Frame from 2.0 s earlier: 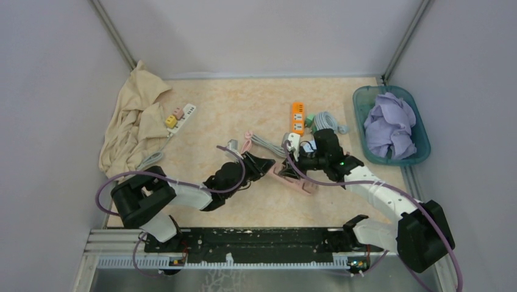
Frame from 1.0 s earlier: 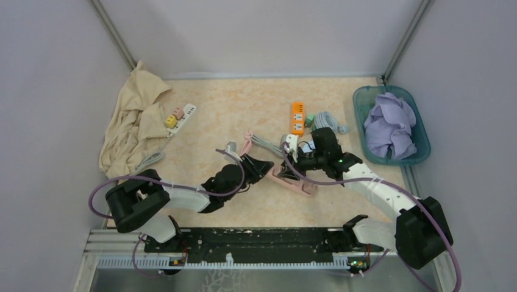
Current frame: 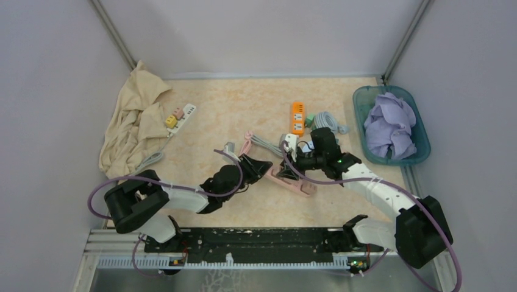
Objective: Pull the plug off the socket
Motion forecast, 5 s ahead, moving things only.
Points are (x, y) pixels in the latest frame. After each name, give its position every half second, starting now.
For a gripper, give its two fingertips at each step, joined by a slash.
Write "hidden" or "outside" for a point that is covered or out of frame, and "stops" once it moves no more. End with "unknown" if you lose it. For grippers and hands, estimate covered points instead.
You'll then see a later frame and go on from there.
pink plug adapter: (281, 173) (280, 172) (282, 172) (282, 173) (282, 173) (288, 162) (301, 145) (303, 145) (298, 146) stops
pink plug adapter: (293, 180) (292, 179) (293, 180) (294, 180) (294, 180) (289, 180) (283, 182) stops
pink plug adapter: (308, 188) (308, 187) (308, 188) (309, 189) (310, 189) (306, 189) (301, 192) stops
robot's right gripper: (277, 174)/(278, 168) (275, 173)/(277, 167) (278, 173)/(280, 168) (275, 173)/(277, 167) (280, 172)/(282, 167) (284, 166)/(285, 161) (302, 140)/(307, 138) (301, 140)/(305, 140) (296, 137)/(305, 135) (290, 153)/(293, 141) (286, 178)/(287, 158)

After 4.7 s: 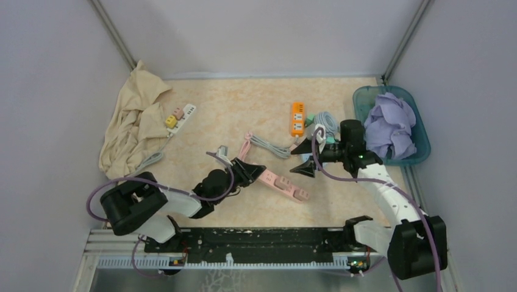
robot's right gripper: (289, 170)/(290, 153) (283, 183)/(284, 163) (281, 186)/(282, 173) (281, 184)/(281, 178) stops

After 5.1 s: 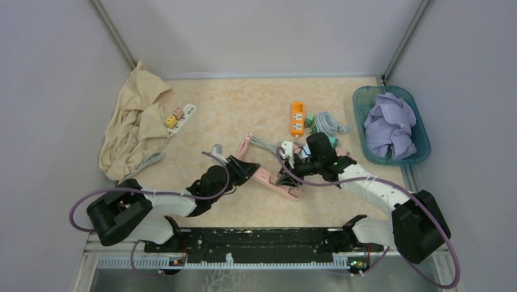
pink plug adapter: (279, 180) (279, 175) (285, 159) (295, 145) (308, 140) (309, 138) stops
robot's right gripper: (276, 182)/(277, 177) (276, 176)/(278, 171) (282, 165)/(285, 160) (294, 144)/(298, 141) (308, 138)/(314, 137) (307, 136)/(317, 135) (309, 135)/(317, 134) (311, 132)/(316, 132) (310, 132)/(319, 131) (301, 135)/(310, 131) (288, 168)/(294, 149)

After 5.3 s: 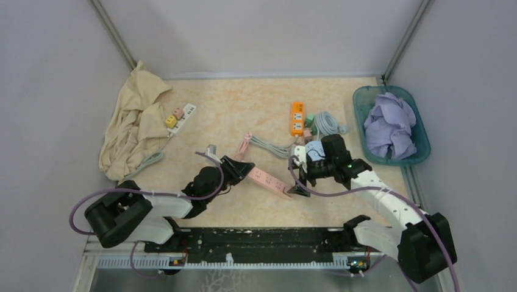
pink power strip: (269, 181) (269, 181) (269, 181) (267, 182) (265, 181) (264, 178) (262, 175) (259, 170) stops
pink plug adapter: (291, 190) (290, 191) (289, 191) (289, 189) (288, 187) (286, 185) (284, 183) (281, 180) stops
robot's left gripper: (249, 167)/(253, 165) (249, 167)/(253, 165) (249, 167)/(253, 165) (249, 168)/(253, 165) (253, 181)/(263, 175) (261, 183)/(268, 177) (266, 176)/(269, 173) (263, 171)/(266, 168) (258, 172)/(262, 169) (260, 169)/(263, 166) (259, 167)/(262, 165)
robot's right gripper: (287, 191)/(288, 169) (289, 200)/(289, 177) (290, 196)/(289, 183) (290, 193)/(290, 187) (287, 190)/(288, 184) (285, 188)/(286, 183) (283, 186)/(284, 180) (280, 182)/(282, 177) (277, 185)/(279, 179) (276, 182)/(278, 177) (277, 180)/(280, 175)

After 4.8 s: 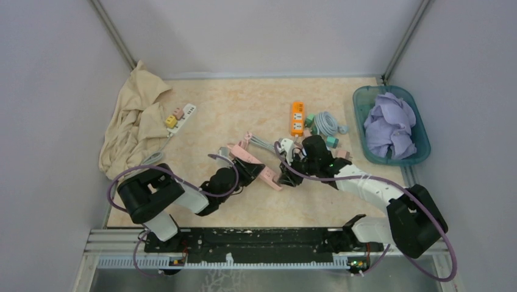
pink plug adapter: (278, 179) (276, 181) (277, 179) (276, 177) (276, 177) (276, 176) (277, 175) (280, 174) (286, 160) (294, 148) (296, 138)
robot's right gripper: (278, 180)/(281, 175) (275, 182)/(278, 177) (279, 179)/(281, 174) (275, 179)/(278, 174) (276, 177)/(279, 173) (278, 176)/(280, 172) (275, 175)/(279, 170) (281, 175)/(284, 171) (282, 161)/(286, 157) (296, 146)/(300, 143) (293, 132)/(297, 129)

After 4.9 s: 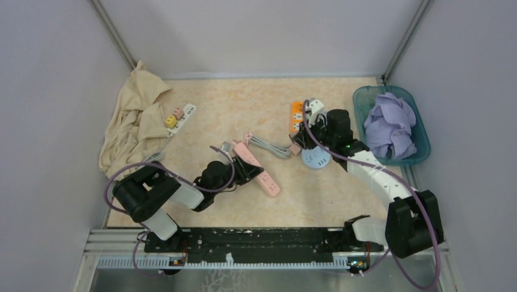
pink power strip: (257, 169) (256, 169) (256, 169) (255, 169) (255, 170) (255, 170) (256, 170) (253, 156) (243, 116) (247, 103) (255, 105)
robot's left gripper: (259, 170)/(262, 168) (258, 170)/(262, 169) (258, 171)/(262, 170) (258, 171)/(261, 170) (257, 171)/(261, 170) (257, 172)/(261, 171) (259, 172)/(263, 172) (253, 157)/(257, 156) (240, 112)/(245, 109) (250, 106)/(252, 101) (258, 107)/(260, 101)
robot's right gripper: (294, 137)/(299, 134) (296, 132)/(301, 129) (298, 133)/(303, 131) (297, 136)/(304, 133) (297, 136)/(305, 132) (289, 138)/(294, 130) (289, 139)/(295, 131) (291, 139)/(297, 131) (298, 133)/(305, 126) stops

